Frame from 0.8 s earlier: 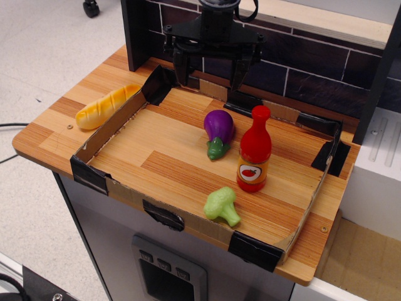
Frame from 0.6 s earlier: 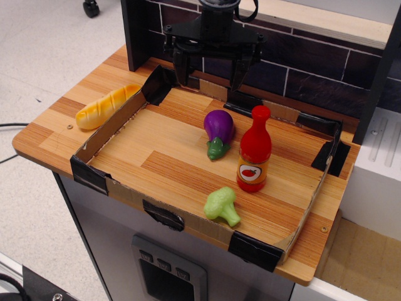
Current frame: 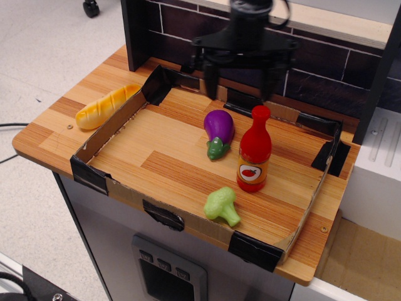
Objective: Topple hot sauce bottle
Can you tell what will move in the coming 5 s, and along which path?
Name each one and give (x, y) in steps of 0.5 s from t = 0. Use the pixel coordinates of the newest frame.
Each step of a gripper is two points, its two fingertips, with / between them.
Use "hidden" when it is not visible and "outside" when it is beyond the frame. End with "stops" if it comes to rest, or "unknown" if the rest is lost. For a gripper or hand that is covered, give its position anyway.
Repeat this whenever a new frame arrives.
red hot sauce bottle: (254, 152) (254, 152) (254, 152) (259, 153) (266, 133) (283, 118) (287, 114) (285, 122) (278, 137) (274, 143) (274, 143)
black robot gripper: (212, 98)/(266, 100) (227, 100)/(286, 102) (240, 119)/(293, 124) (256, 133)/(288, 137) (263, 119)/(289, 122) (274, 112)/(298, 115) (279, 127)/(304, 130) (277, 149)/(304, 152) (270, 177)/(301, 179) (260, 180)/(304, 182) (253, 173)/(308, 175)

